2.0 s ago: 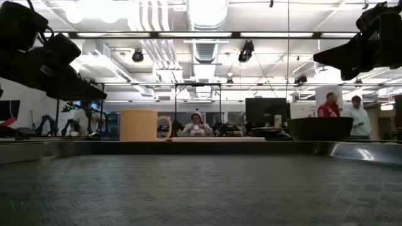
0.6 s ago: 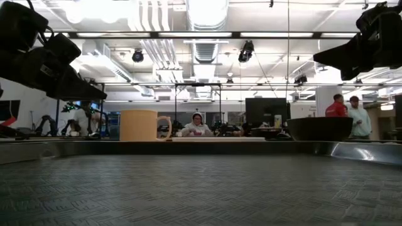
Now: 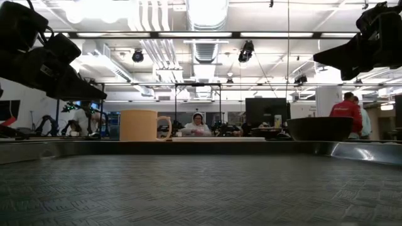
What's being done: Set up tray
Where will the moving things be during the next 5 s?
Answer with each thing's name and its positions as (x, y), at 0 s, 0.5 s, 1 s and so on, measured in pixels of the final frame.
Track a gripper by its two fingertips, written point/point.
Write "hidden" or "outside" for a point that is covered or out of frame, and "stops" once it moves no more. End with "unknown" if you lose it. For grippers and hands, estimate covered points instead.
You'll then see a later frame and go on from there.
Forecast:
robot's left gripper: (104, 103)/(104, 103) (104, 103)/(104, 103) (106, 99)/(106, 99) (112, 80)/(112, 80) (119, 18)/(117, 4) (154, 10)/outside (170, 26)/(177, 18) (157, 55)/(162, 53) (143, 88)/(144, 89) (141, 104)/(141, 107) (140, 113)/(139, 117)
robot's right gripper: (312, 59)/(312, 59) (312, 59)/(312, 59) (312, 54)/(312, 54) (311, 57)/(311, 57) (310, 63)/(311, 70) stops

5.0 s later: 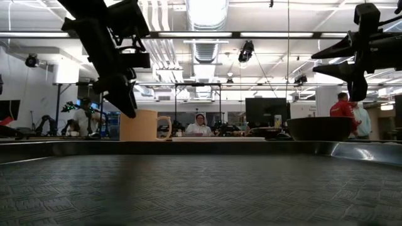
peach mug: (142, 127) (141, 127) (138, 127) (135, 124) (147, 97) (159, 71) (157, 56) (143, 54) (115, 74) (96, 94) (91, 105)
robot's left gripper: (140, 113)/(139, 117) (138, 122)/(136, 127) (140, 123)/(138, 127) (139, 125)/(139, 125) (153, 93)/(153, 93) (165, 58)/(165, 58) (159, 40)/(159, 40) (142, 37)/(142, 37) (113, 58)/(113, 58) (94, 81)/(94, 81) (90, 90)/(90, 90)

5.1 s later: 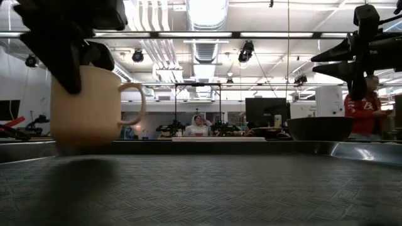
peach mug: (91, 106) (90, 114) (89, 123) stops
robot's left gripper: (87, 90)/(87, 90) (88, 101)/(88, 101) (85, 115)/(85, 115) (85, 118)/(81, 118) (101, 97)/(81, 88) (141, 39)/(127, 19) (182, 45)/(184, 31) (201, 61)/(206, 55) (224, 83)/(230, 82) (223, 116)/(225, 121) (210, 130)/(210, 136)

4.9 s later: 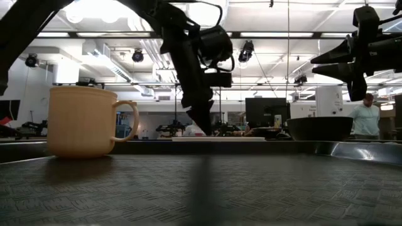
white plate: (218, 141) (218, 141) (218, 141) (218, 141) (217, 140) (215, 130) (221, 119) (228, 106) (231, 92) (239, 79) (248, 67)
robot's left gripper: (212, 127)/(213, 132) (207, 138)/(205, 145) (205, 141)/(204, 146) (203, 147)/(202, 150) (206, 143)/(206, 144) (211, 128)/(211, 128) (216, 114)/(216, 114) (224, 88)/(224, 88) (235, 63)/(235, 63) (239, 47)/(239, 47) (244, 32)/(244, 32)

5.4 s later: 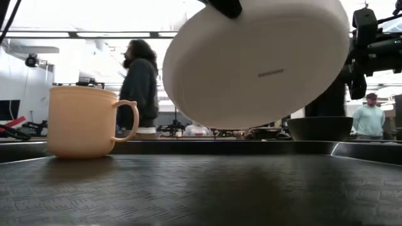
white plate: (256, 58) (266, 59) (255, 71) (230, 89) (208, 102) (191, 103) (172, 136) (169, 162) (166, 178) stops
robot's left gripper: (240, 3)/(240, 3) outside outside (126, 26)/(126, 26) (47, 93)/(46, 93) outside outside (40, 50)/outside outside outside (161, 13)/(165, 2)

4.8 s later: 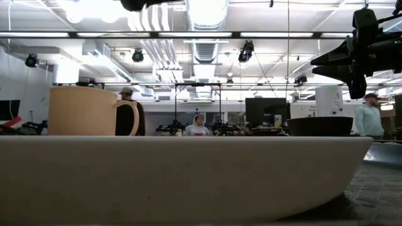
robot's left gripper: outside (139, 27)/(139, 15) (109, 53)/(107, 45) (107, 57)/(105, 53) (106, 68)/(106, 68) (106, 68)/(106, 68) (106, 67)/(106, 67) (106, 69)/(106, 69) (106, 73)/(106, 73) stops
robot's right gripper: (310, 65)/(310, 71) (310, 65)/(310, 71) (310, 67)/(311, 73) (309, 55)/(311, 66) (304, 42)/(308, 50) (300, 54)/(305, 60) (289, 79)/(298, 84) (270, 84)/(282, 88) (279, 105)/(292, 104) (281, 118)/(294, 115) (282, 131)/(296, 129)

